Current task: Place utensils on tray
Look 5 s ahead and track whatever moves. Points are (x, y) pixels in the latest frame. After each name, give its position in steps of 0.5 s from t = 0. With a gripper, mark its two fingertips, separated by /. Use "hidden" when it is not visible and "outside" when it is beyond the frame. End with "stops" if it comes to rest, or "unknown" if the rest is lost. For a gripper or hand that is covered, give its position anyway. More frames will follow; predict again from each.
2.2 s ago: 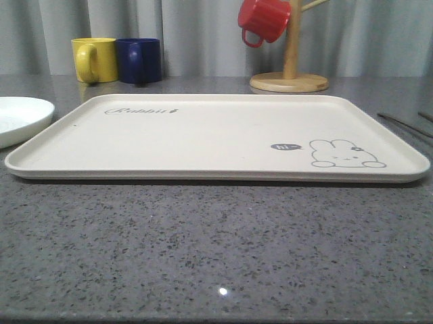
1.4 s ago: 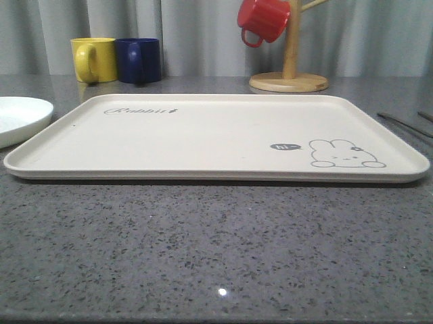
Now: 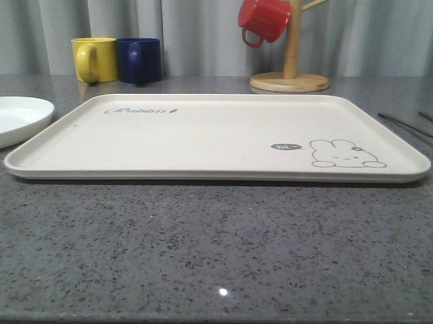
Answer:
white plate: (19, 122) (19, 122) (19, 122) (19, 122) (19, 122) (19, 121) (16, 115) (23, 65) (72, 39) (138, 88) (154, 120)
robot's left gripper: outside outside outside outside outside outside outside outside outside (56, 21)/(57, 21) (66, 60)/(68, 59)

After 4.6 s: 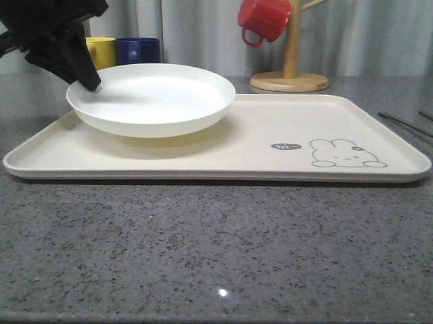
white plate: (151, 100) (155, 125) stops
robot's left gripper: (61, 34)/(62, 34) (65, 61)/(70, 59) (53, 31)/(76, 25) outside outside outside outside stops

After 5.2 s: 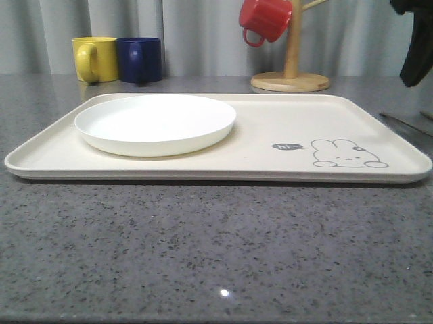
metal fork: (410, 127) (410, 127) (409, 127) (406, 92) (366, 67) (298, 116) (292, 123) (285, 131) (279, 136) stops
robot's right gripper: (406, 64)/outside (394, 117)/(428, 120) (403, 120)/(413, 121) (419, 71)/(425, 72) (339, 37)/(345, 38) (277, 89)/(283, 91) (265, 106)/(271, 108) (253, 109)/(278, 115) (291, 36)/(322, 43) outside outside

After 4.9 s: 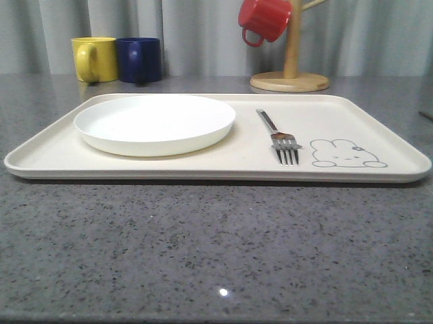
pair of metal chopsticks: (427, 116) (427, 116) (427, 116) (424, 92) (382, 83) (355, 101) (335, 124) (322, 138) (319, 138) stops
robot's right gripper: outside outside outside outside (380, 59)/(389, 61) (315, 89)/(323, 91) (308, 107)/(315, 110) (300, 110)/(319, 116) (309, 69)/(339, 77) outside outside

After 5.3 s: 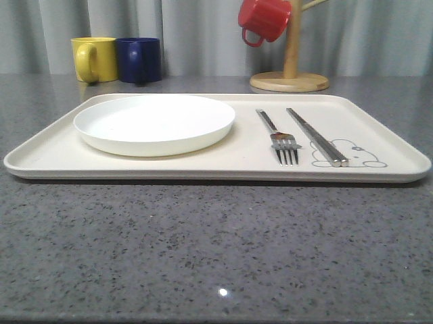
metal spoon: hidden hidden hidden (423, 51) (392, 94) (372, 123) (367, 132) (363, 138) stops
robot's right gripper: outside outside outside outside (361, 57)/(367, 57) (342, 104)/(347, 105) (339, 109)/(344, 110) (334, 115)/(349, 116) (334, 76)/(361, 80) outside outside

